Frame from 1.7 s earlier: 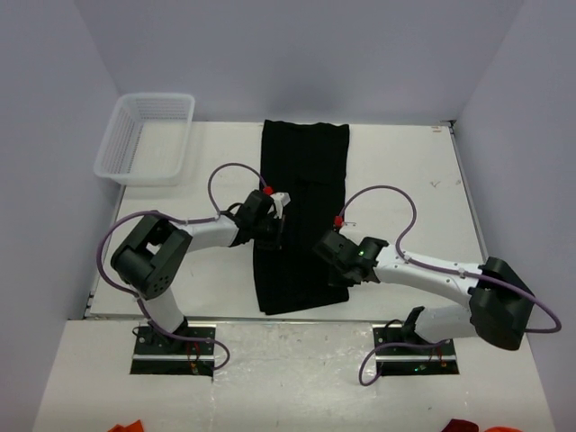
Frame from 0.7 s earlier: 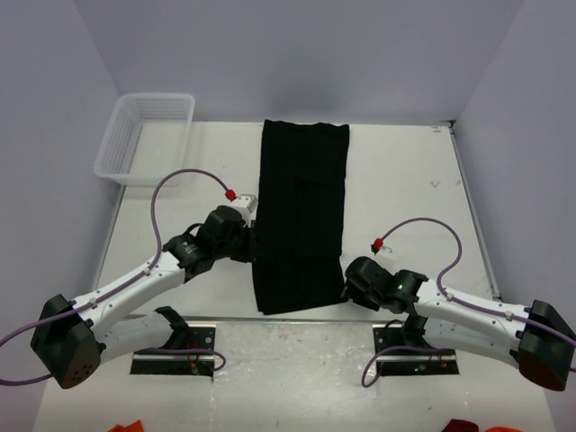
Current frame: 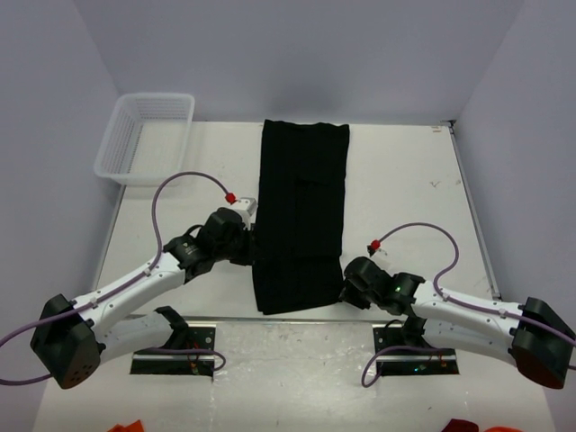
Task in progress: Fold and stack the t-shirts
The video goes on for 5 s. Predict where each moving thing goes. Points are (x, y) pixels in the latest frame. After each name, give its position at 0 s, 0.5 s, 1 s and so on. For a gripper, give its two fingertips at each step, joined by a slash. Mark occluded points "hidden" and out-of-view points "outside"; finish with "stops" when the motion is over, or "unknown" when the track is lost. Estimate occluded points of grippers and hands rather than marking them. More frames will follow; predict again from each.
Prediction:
black t-shirt: (302, 217) (302, 217) (302, 217) (302, 217) (302, 217) (303, 221) (304, 213) (305, 205) (305, 196) (305, 189) (305, 188)
robot's left gripper: (258, 254)/(263, 255) (244, 279)/(255, 280) (249, 292)/(261, 292) (259, 303)/(269, 303) (271, 308)/(272, 308) (266, 309)/(266, 309) (261, 313)/(261, 313) (273, 290)/(273, 290) (282, 215)/(282, 215) (277, 203)/(277, 203) (250, 174)/(265, 175)
robot's right gripper: (336, 295)/(342, 297) (342, 299)/(342, 299) (342, 299)/(342, 299) (343, 299)/(343, 299) (344, 300)/(344, 300) (343, 311)/(343, 311) (345, 319)/(345, 319) (350, 288)/(350, 288) (345, 221)/(345, 221) (340, 192)/(340, 192) (334, 175)/(357, 173)

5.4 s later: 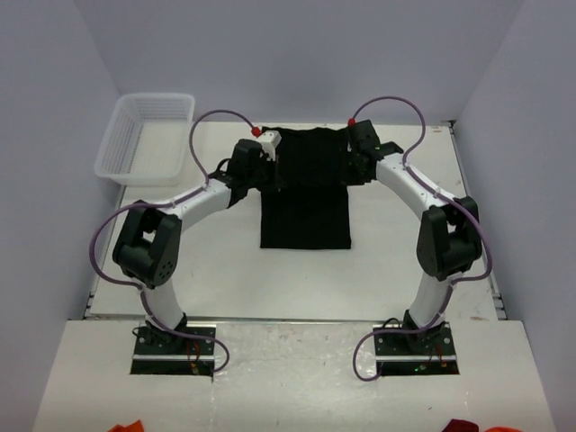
robot's left gripper: (286, 183)/(286, 183) (300, 201)/(300, 201) (280, 189)/(280, 189) (278, 186)/(278, 186) (259, 172)/(268, 172) (253, 204)/(263, 204) (254, 207)/(264, 208) (250, 212)/(260, 212) (246, 216)/(257, 217) (238, 231)/(254, 229) (238, 242)/(254, 240)
robot's right gripper: (346, 183)/(346, 183) (331, 190)/(331, 190) (337, 190)/(337, 190) (337, 195)/(345, 196) (333, 227)/(347, 229) (333, 244)/(350, 248) (335, 240)/(350, 247) (337, 239)/(348, 245) (332, 242)/(340, 247) (335, 249)/(335, 249) (335, 249)/(335, 249)

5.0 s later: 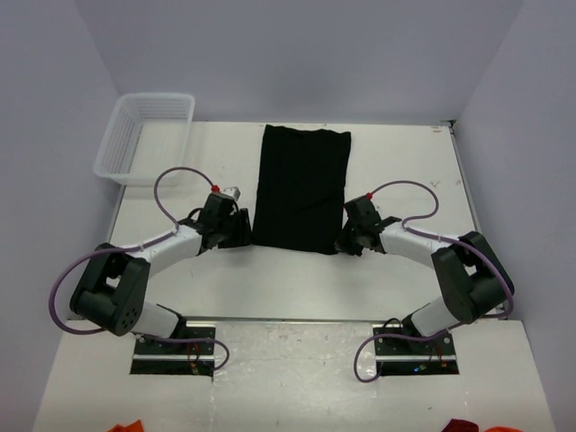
black t-shirt: (301, 189) (301, 189) (297, 197) (295, 208) (298, 234) (298, 240) (299, 223) (300, 206) (300, 196) stops
robot's left gripper: (238, 242)/(254, 240) (249, 238)/(259, 237) (258, 238)/(258, 238) (255, 262)/(255, 262) (253, 283)/(253, 283) (246, 283)/(246, 283) (270, 204)/(270, 204) (262, 182)/(262, 182) (242, 138)/(268, 140) (289, 166)/(289, 166) (307, 170)/(307, 170)
robot's right gripper: (335, 249)/(335, 249) (335, 249)/(335, 249) (335, 249)/(335, 249) (337, 268)/(337, 268) (342, 299)/(342, 299) (342, 299)/(342, 299) (349, 217)/(349, 217) (341, 180)/(341, 180) (340, 159)/(363, 158) (334, 155)/(334, 155) (309, 203)/(309, 203)

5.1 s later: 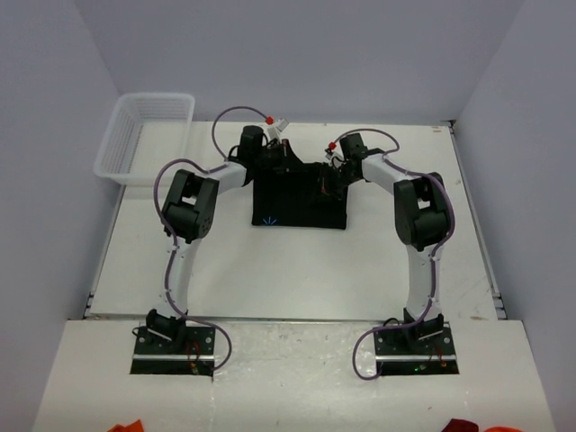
black t-shirt: (300, 195) (300, 195) (301, 199) (301, 200) (301, 202) (301, 202) (300, 204) (299, 208) (296, 211) (294, 214) (293, 215)
robot's left gripper: (307, 169)/(307, 169) (301, 167)/(301, 167) (281, 157)/(281, 157) (274, 134)/(274, 134) (291, 191)/(291, 191) (289, 211)/(289, 211) (281, 225)/(281, 225) (273, 239)/(273, 239) (268, 242)/(268, 242) (282, 201)/(282, 201) (287, 201)/(287, 201)
robot's right gripper: (309, 204)/(309, 204) (317, 213)/(317, 213) (317, 217)/(317, 217) (316, 217)/(316, 217) (313, 173)/(313, 173) (328, 185)/(328, 185) (330, 181)/(330, 181) (337, 186)/(337, 186) (344, 186)/(349, 188) (339, 199)/(356, 205) (334, 205)/(351, 212)

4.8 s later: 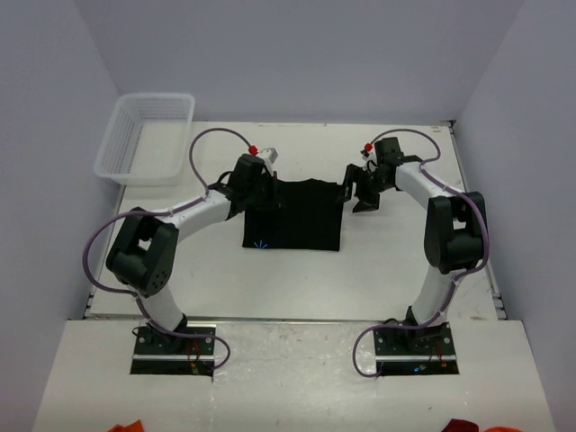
black t-shirt: (293, 215) (293, 215) (293, 215) (293, 215) (292, 216) (295, 215) (318, 198) (363, 180) (401, 162) (409, 160) (416, 158)
robot's left gripper: (285, 204)/(285, 204) (287, 198)/(287, 198) (280, 193)/(280, 193) (275, 200)/(275, 200) (275, 205)/(275, 205) (274, 211)/(274, 211) (281, 221)/(281, 221) (273, 235)/(273, 235) (282, 248)/(282, 248) stops
robot's right gripper: (336, 204)/(352, 210) (334, 211)/(350, 219) (329, 214)/(345, 224) (326, 214)/(341, 224) (307, 218)/(318, 224) (317, 222)/(318, 223) (345, 195)/(346, 195) (389, 174)/(390, 174) (425, 154)/(426, 154) (431, 155)/(432, 155) (440, 149)/(441, 149)

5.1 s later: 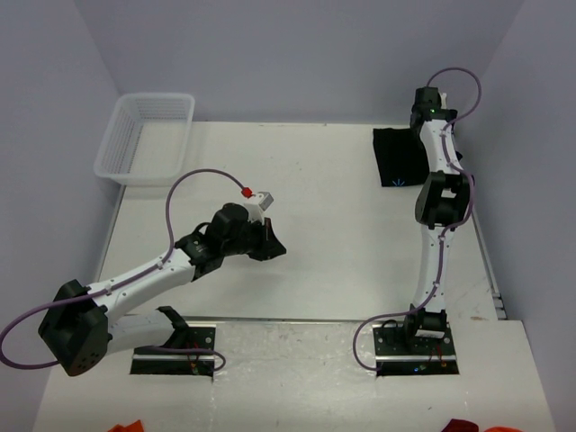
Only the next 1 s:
robot's right gripper: (440, 149)/(441, 149) (434, 138)/(462, 137) (354, 143)/(383, 144)

